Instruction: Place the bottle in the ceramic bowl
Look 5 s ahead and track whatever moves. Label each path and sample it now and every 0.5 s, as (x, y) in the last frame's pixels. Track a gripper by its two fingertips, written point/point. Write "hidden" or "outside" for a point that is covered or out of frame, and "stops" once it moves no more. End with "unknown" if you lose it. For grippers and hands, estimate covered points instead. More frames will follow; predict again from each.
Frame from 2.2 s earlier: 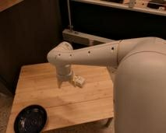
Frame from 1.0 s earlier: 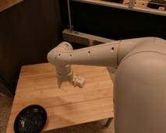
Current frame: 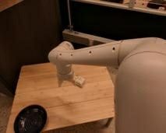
clear plastic bottle with white label: (75, 79) (75, 79) (75, 79) (75, 79) (75, 79) (75, 79) (75, 79) (74, 79) (68, 78) (55, 72) (40, 70)
robot's right gripper: (59, 86)/(75, 84) (64, 77)/(77, 73) (65, 76)/(74, 68) (65, 76)/(73, 67) (64, 82)/(71, 72) (67, 82)/(73, 72) (68, 80)/(74, 70) (69, 83)/(75, 74) (66, 78)/(68, 75) (55, 71)/(56, 70) (40, 68)/(40, 67)

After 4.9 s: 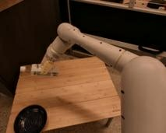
clear plastic bottle with white label: (41, 70) (36, 69) (32, 70) (20, 80) (18, 91) (16, 102) (20, 113) (23, 118) (25, 121) (27, 121) (29, 124)
robot's right gripper: (42, 69)/(42, 68) (37, 68)/(37, 67) (34, 68)/(33, 67) (21, 77)/(20, 76) (25, 90)/(24, 89) (18, 97)/(18, 96) (18, 110)/(18, 109) (21, 117)/(20, 116) (24, 123)/(22, 117) (28, 127)/(25, 112) (27, 128)/(29, 112)

